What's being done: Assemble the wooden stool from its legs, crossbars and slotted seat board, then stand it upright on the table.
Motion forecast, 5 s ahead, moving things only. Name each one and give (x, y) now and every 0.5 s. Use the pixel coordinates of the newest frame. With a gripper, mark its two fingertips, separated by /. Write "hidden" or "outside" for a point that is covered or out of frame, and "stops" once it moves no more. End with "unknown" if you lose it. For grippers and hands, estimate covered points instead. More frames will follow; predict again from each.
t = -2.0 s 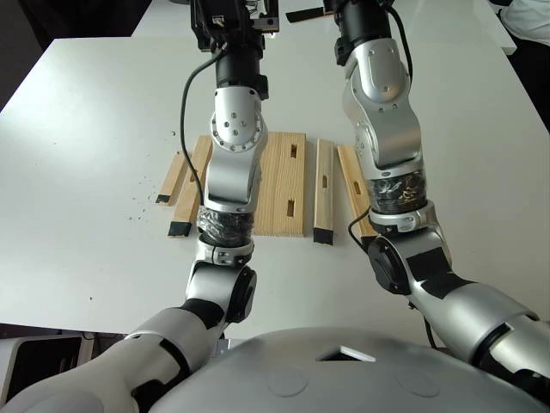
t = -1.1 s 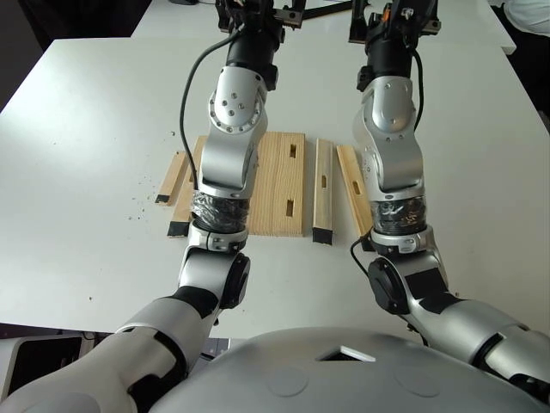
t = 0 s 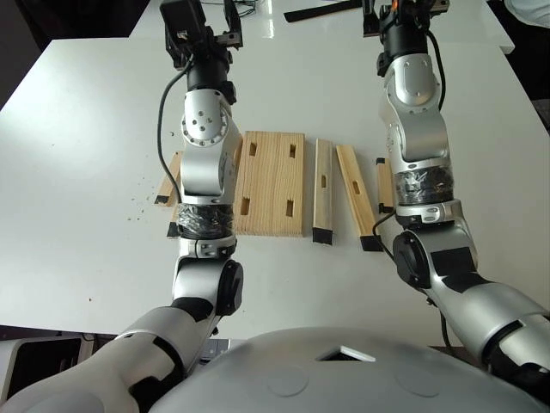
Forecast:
short wooden crossbar: (174, 177) (174, 177) (174, 177) (174, 177) (173, 177) (175, 81) (191, 6) (265, 21) (317, 45) (324, 48) (356, 41)
left gripper: (174, 3)/(229, 0) (155, 81)/(197, 83) (135, 160)/(165, 165) (159, 178)/(184, 184) (158, 185)/(175, 190) outside outside (251, 26)/(270, 41) (287, 81)/(302, 102) (284, 88)/(298, 109) (270, 87)/(285, 106)
right gripper: (370, 0)/(423, 0) (373, 12)/(424, 15) (376, 25)/(425, 30) (391, 31)/(442, 36) (398, 43)/(446, 51) (380, 19)/(427, 23) (358, 0)/(396, 0) (318, 3)/(323, 9) (285, 18)/(302, 45) (298, 34)/(302, 50) (339, 24)/(337, 38)

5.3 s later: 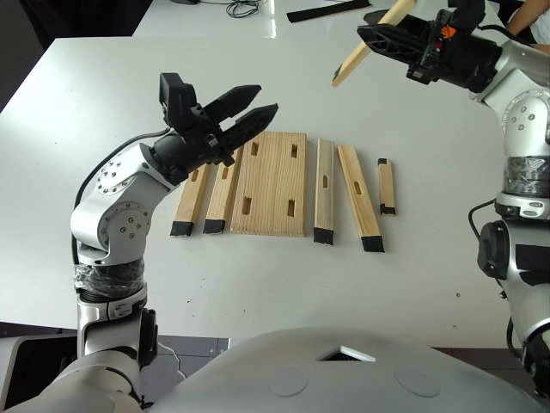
short wooden crossbar: (376, 37) (366, 121) (368, 165) (369, 170) (370, 173) (373, 172) (373, 170) (373, 175) (372, 181) (371, 184) (369, 184)
slotted wooden leg: (359, 198) (359, 198) (359, 198) (360, 199) (361, 199) (363, 198) (363, 198) (362, 202) (361, 209) stops
left gripper: (261, 87)/(278, 105) (177, 58)/(204, 54) (137, 38)/(170, 18) (148, 33)/(179, 17) (157, 29)/(188, 16) (163, 27)/(195, 15) (167, 27)/(200, 16) (164, 28)/(196, 17) (154, 35)/(186, 21) (151, 35)/(182, 21) (153, 29)/(183, 16)
right gripper: (364, 17)/(357, 30) (352, 109)/(349, 124) (354, 157)/(355, 173) (354, 161)/(355, 177) (355, 164)/(357, 180) (358, 164)/(359, 179) (359, 162)/(358, 177) (359, 170)/(356, 188) (369, 165)/(369, 190) (348, 134)/(343, 162) (341, 52)/(330, 84)

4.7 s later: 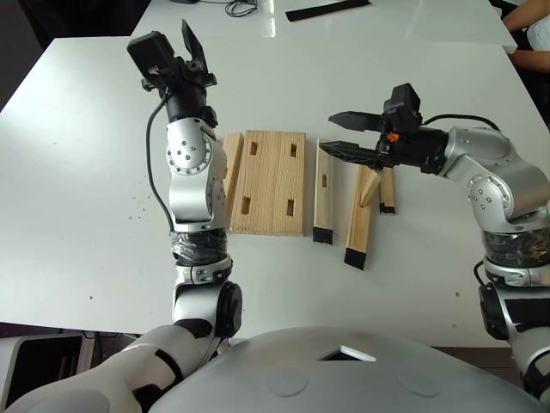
short wooden crossbar: (370, 184) (368, 183) (370, 182) (376, 181) (381, 174) (371, 168) (371, 168) (372, 167) (371, 159) (366, 123) hidden
slotted wooden leg: (361, 212) (361, 210) (362, 208) (366, 206) (369, 200) (366, 194) (364, 194) (364, 193) (361, 185) (349, 151) (356, 78)
pale slotted wooden leg: (324, 191) (324, 191) (324, 191) (324, 191) (324, 191) (324, 191) (324, 191) (324, 191) (321, 192) (312, 195) (308, 196)
left gripper: (153, 32)/(183, 19) (153, 28)/(184, 15) (148, 31)/(179, 16) (128, 40)/(156, 20) (99, 45)/(122, 16) (101, 51)/(120, 21) (108, 49)/(129, 20) (108, 49)/(128, 20) (103, 53)/(122, 24) (76, 74)/(91, 43) (170, 49)/(186, 32)
right gripper: (328, 118)/(319, 145) (339, 82)/(327, 113) (324, 143)/(315, 175) (325, 176)/(318, 207) (370, 196)/(356, 210) (381, 184)/(359, 201) (375, 200)/(356, 216) (377, 199)/(359, 215) (377, 192)/(359, 209) (369, 162)/(350, 176) (368, 88)/(350, 94)

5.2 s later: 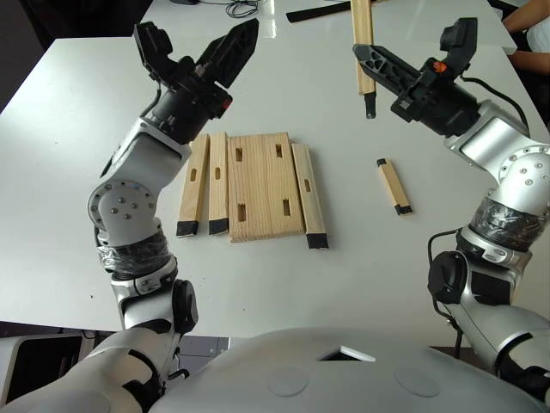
short wooden crossbar: hidden (383, 2) (387, 22) (387, 39) (381, 50) (367, 59) (351, 59) (334, 59) (299, 94) (258, 138) (248, 146)
slotted wooden leg: (363, 39) (340, 53) (316, 66) (295, 76) (286, 89) (284, 103) (277, 104) (271, 105) (238, 127) (197, 155) (187, 154)
left gripper: (241, 26)/(257, 19) (262, 7)/(281, 14) (283, 19)/(292, 36) (294, 33)/(298, 57) (293, 44)/(296, 68) (290, 50)/(292, 72) (279, 55)/(285, 75) (268, 61)/(277, 79) (239, 90)/(247, 111) (205, 125)/(212, 151) (198, 126)/(203, 153)
right gripper: (370, 46)/(353, 48) (358, 72)/(343, 96) (351, 95)/(342, 125) (345, 113)/(341, 147) (341, 124)/(338, 157) (338, 130)/(337, 163) (336, 126)/(339, 163) (334, 121)/(341, 163) (393, 104)/(378, 128) (468, 83)/(424, 83) (459, 75)/(409, 67)

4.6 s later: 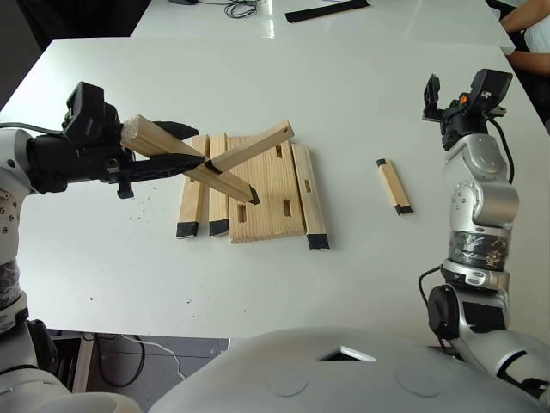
short wooden crossbar: (250, 147) (247, 146) (245, 148) (247, 163) (250, 171) (254, 183) (256, 189) (258, 183) stops
slotted wooden leg: (189, 161) (186, 152) (184, 147) (185, 159) (189, 166) (193, 175) (198, 183) (200, 180) stops
left gripper: (198, 132)/(205, 159) (198, 125)/(203, 152) (199, 122)/(201, 149) (204, 133)/(203, 160) (208, 141)/(206, 167) (215, 156)/(211, 183) (219, 167)/(215, 195) (217, 154)/(221, 189) (207, 132)/(218, 176) outside (89, 105)/(139, 102)
right gripper: (483, 79)/(433, 74) (453, 73)/(404, 65) (432, 70)/(383, 59) (443, 74)/(395, 60) (440, 75)/(392, 63) (444, 73)/(396, 59) (431, 69)/(381, 56) (443, 87)/(395, 73) (464, 108)/(418, 93) (474, 118)/(428, 103) (471, 97)/(422, 87)

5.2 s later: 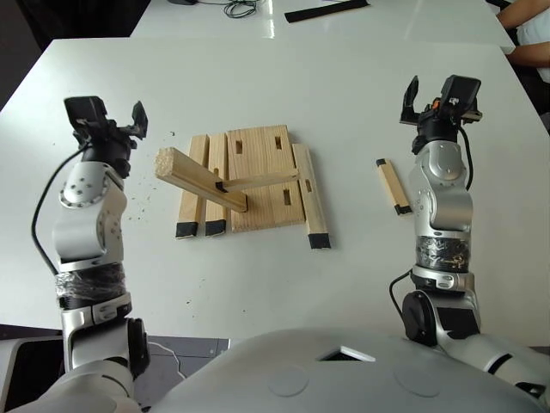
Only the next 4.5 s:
slotted wooden leg: (192, 186) (192, 186) (192, 186) (192, 186) (192, 186) (192, 187) (191, 185) hidden hidden (301, 34)
left gripper: (89, 105)/(139, 102) (153, 185)/(192, 193) (173, 197)/(205, 198) (176, 199)/(206, 199) (176, 200)/(206, 200) (174, 205)/(199, 205) (173, 206)/(195, 206) outside (225, 0)/(249, 0) (235, 61)/(260, 98)
right gripper: (468, 83)/(417, 76) (461, 83)/(407, 80) (466, 98)/(412, 92) (469, 105)/(415, 97) (470, 104)/(415, 97) (467, 106)/(413, 98) (467, 112)/(413, 104) (427, 0)/(382, 3) (422, 0)/(390, 0) (411, 0)/(388, 0)

